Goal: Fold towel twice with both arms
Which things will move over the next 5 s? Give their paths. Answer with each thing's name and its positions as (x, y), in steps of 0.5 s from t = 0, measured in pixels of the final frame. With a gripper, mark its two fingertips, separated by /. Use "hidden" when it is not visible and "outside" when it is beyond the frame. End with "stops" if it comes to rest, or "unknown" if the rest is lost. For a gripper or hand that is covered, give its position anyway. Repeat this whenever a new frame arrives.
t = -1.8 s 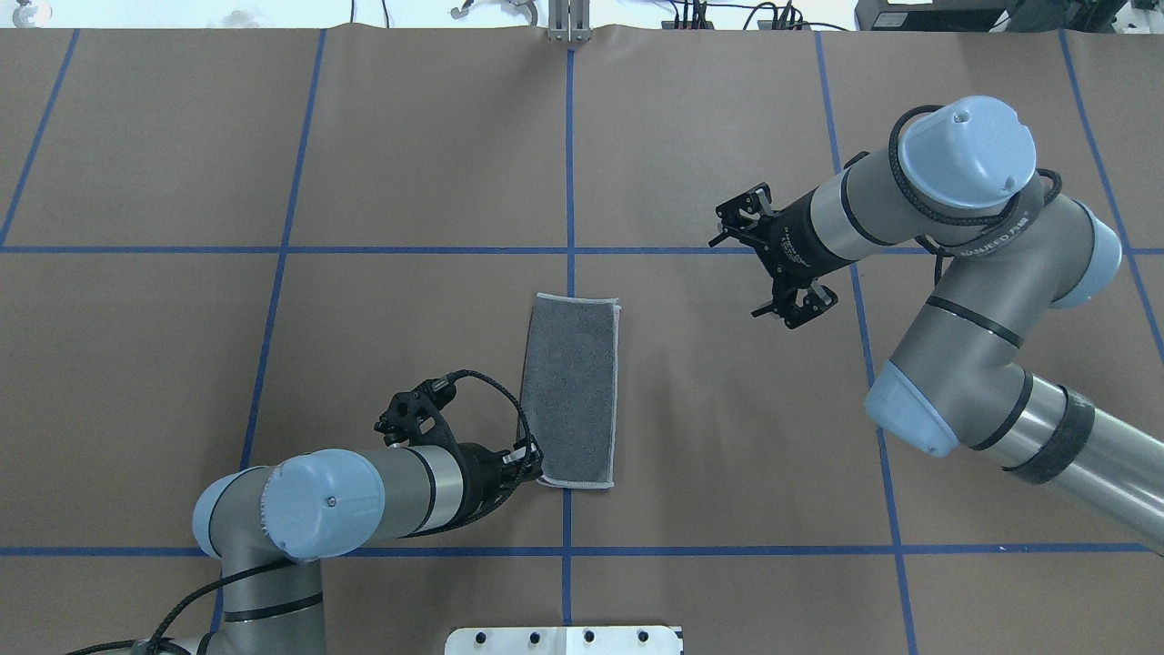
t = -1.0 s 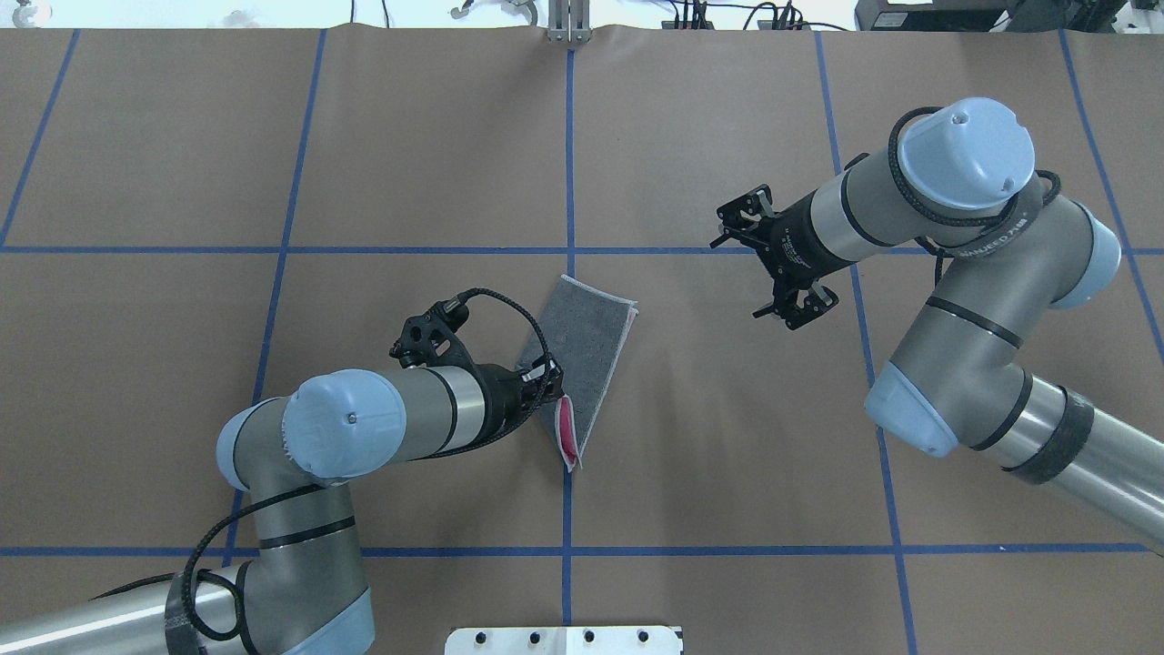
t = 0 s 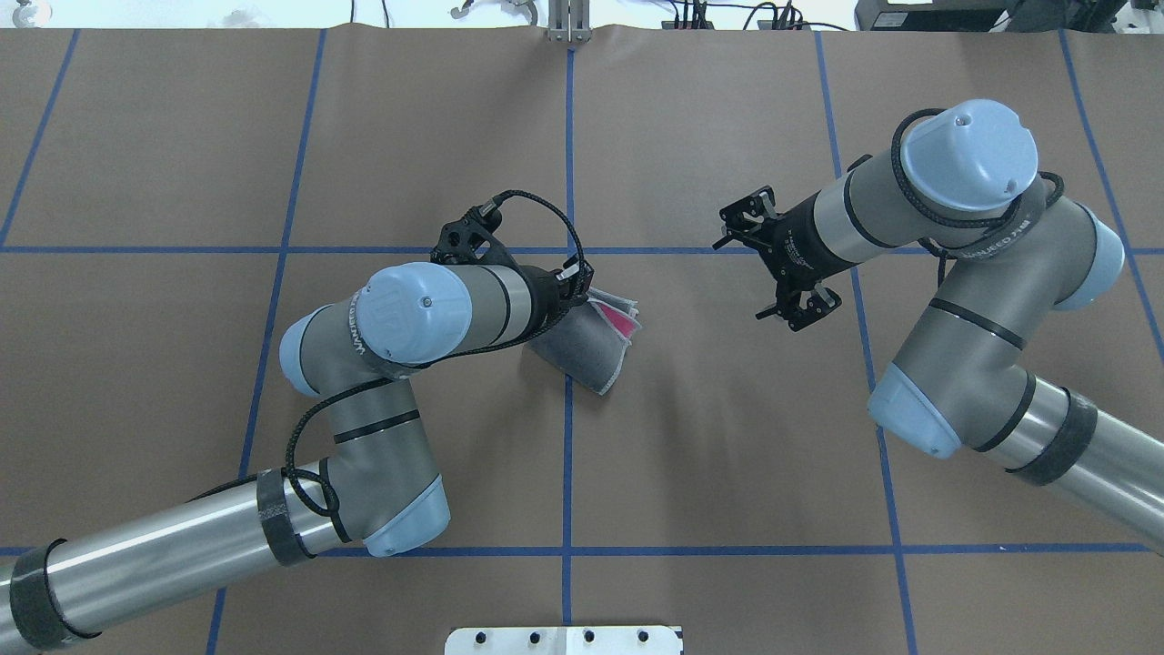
robot's left gripper: (580, 294)/(581, 293) (584, 277)/(585, 277) (574, 271)/(574, 271) (566, 264)/(567, 263) (561, 263)/(563, 261) (542, 279)/(576, 246) (539, 292)/(585, 248) (537, 306)/(583, 263) (539, 311)/(585, 268) (545, 318)/(592, 274) (541, 321)/(588, 278)

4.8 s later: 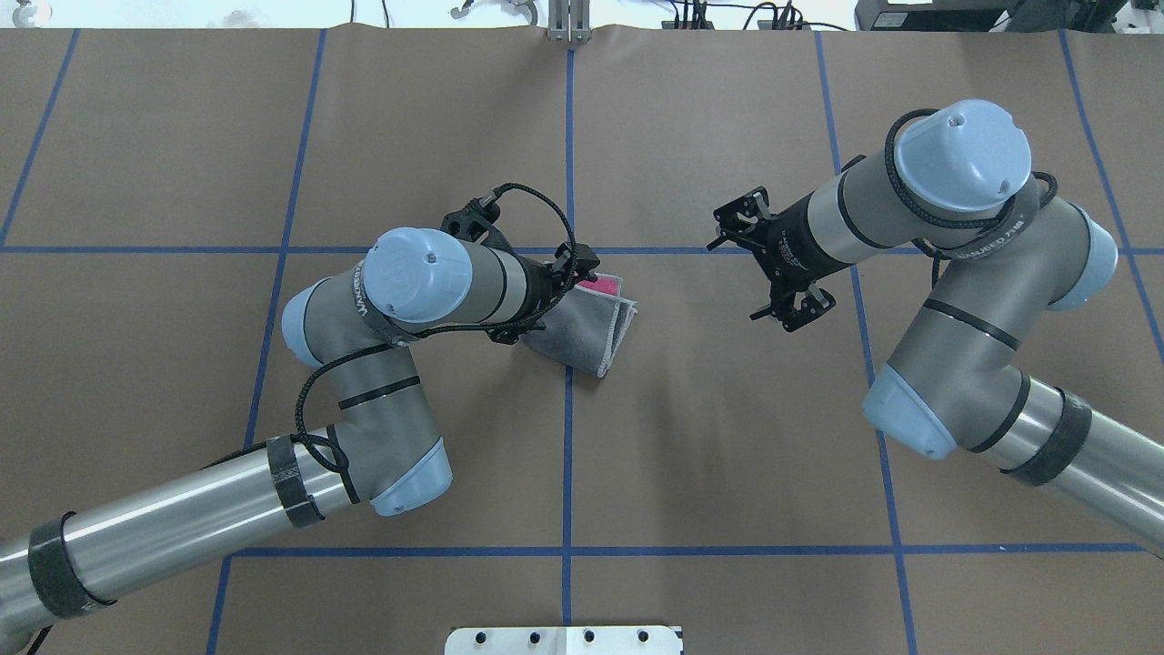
robot's left gripper: (543, 320)/(590, 277) (538, 323)/(585, 280) (532, 326)/(579, 284) (531, 327)/(578, 284) (532, 315)/(579, 270) (472, 314)/(519, 266) (432, 321)/(479, 272) stops
robot's right gripper: (714, 250)/(754, 312) (713, 249)/(753, 312) (713, 248)/(752, 311) (713, 248)/(753, 311) (716, 249)/(755, 311) (682, 231)/(720, 291) (615, 219)/(662, 268) (600, 261)/(652, 282) (603, 269)/(640, 272) (599, 269)/(633, 267) (588, 272)/(623, 268)

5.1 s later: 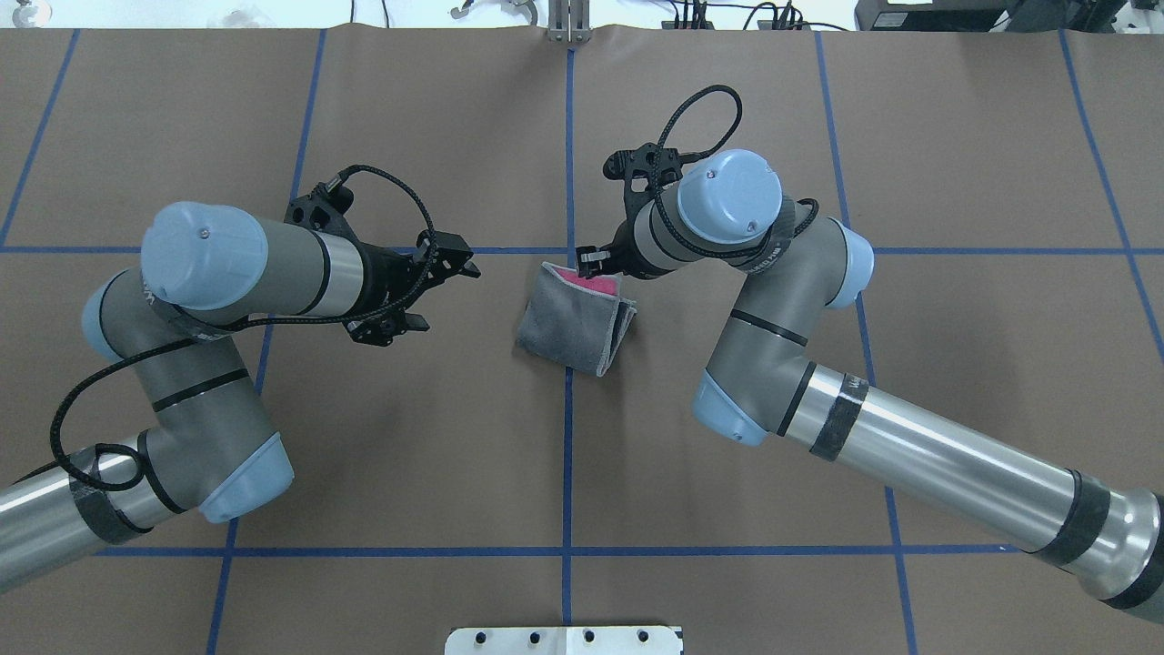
robot's right gripper: (587, 273)/(621, 269) (589, 279)/(623, 273) (595, 276)/(628, 270) (609, 273)/(615, 272) (613, 273)/(613, 273) (623, 286)/(623, 286) (634, 289)/(634, 289) (639, 299)/(639, 299) (633, 294)/(634, 294) (618, 287)/(654, 281) (592, 305)/(653, 296)

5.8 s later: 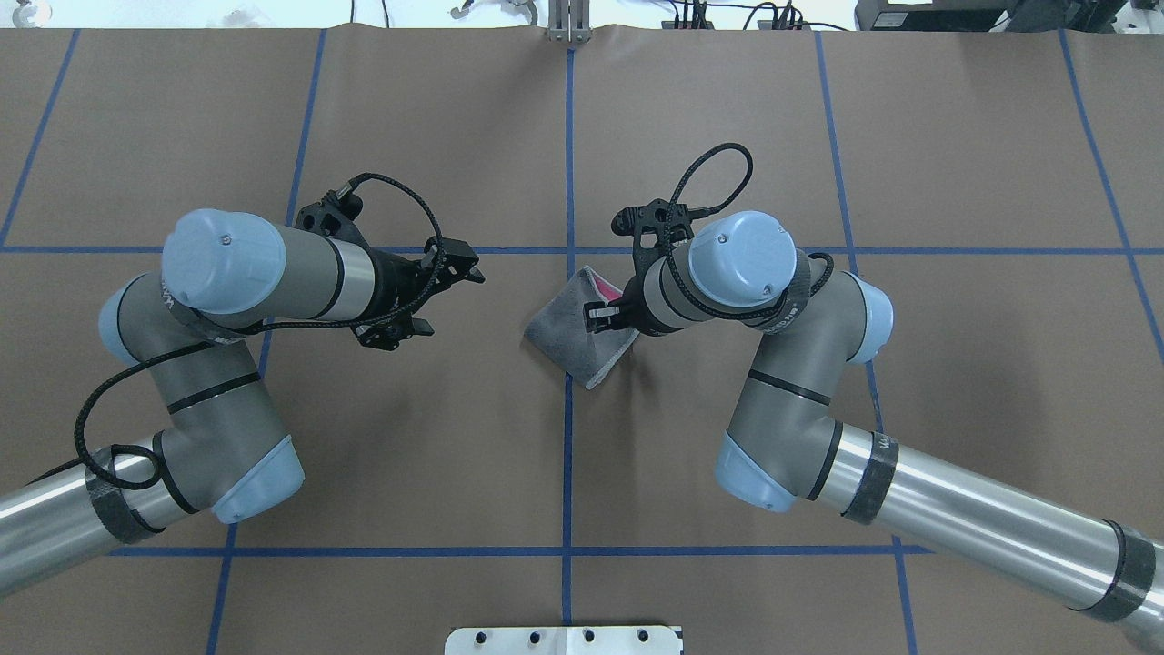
robot's right gripper: (596, 326)/(631, 321) (603, 327)/(638, 322) (609, 329)/(644, 325) (616, 329)/(639, 326) (633, 330)/(633, 330) (630, 318)/(631, 318) (633, 307)/(634, 307) (638, 308)/(638, 308) (640, 309)/(641, 308) (637, 309)/(656, 306) (624, 299)/(682, 289)

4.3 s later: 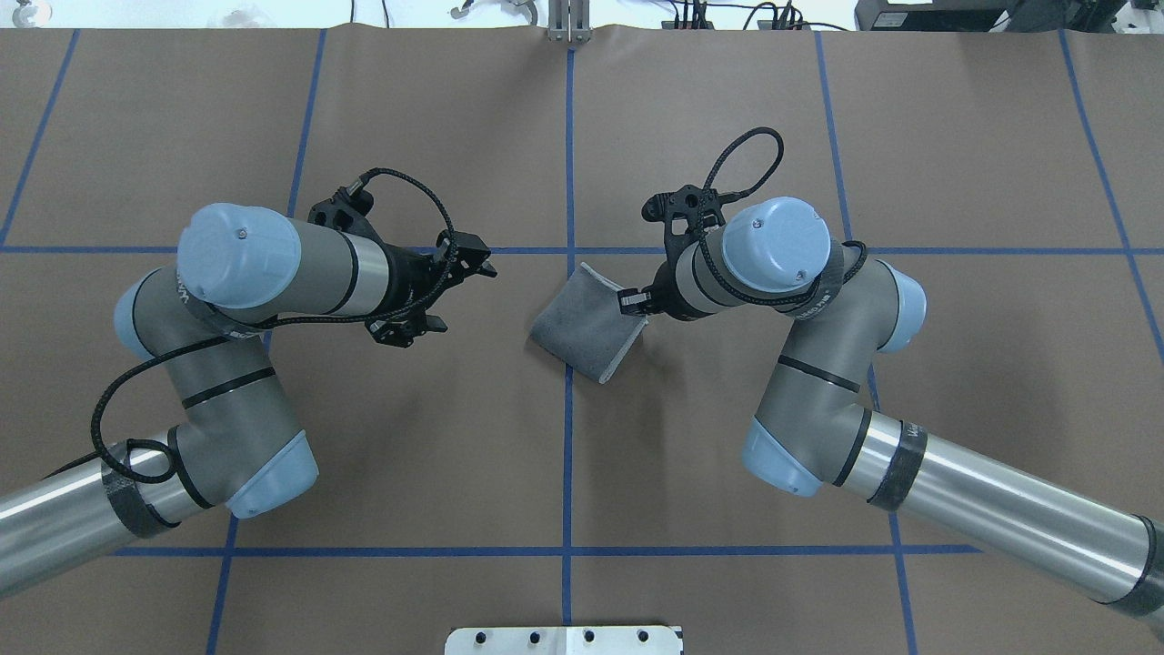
robot's left gripper: (445, 323)/(490, 273) (445, 322)/(490, 272) (443, 316)/(488, 265) (333, 305)/(387, 263) (92, 324)/(164, 319) outside outside outside outside outside outside
robot's right gripper: (642, 309)/(645, 309) (629, 304)/(676, 295) (626, 290)/(687, 284) (751, 244)/(812, 250) (959, 220)/(1023, 224) (1134, 212)/outside outside outside outside outside outside

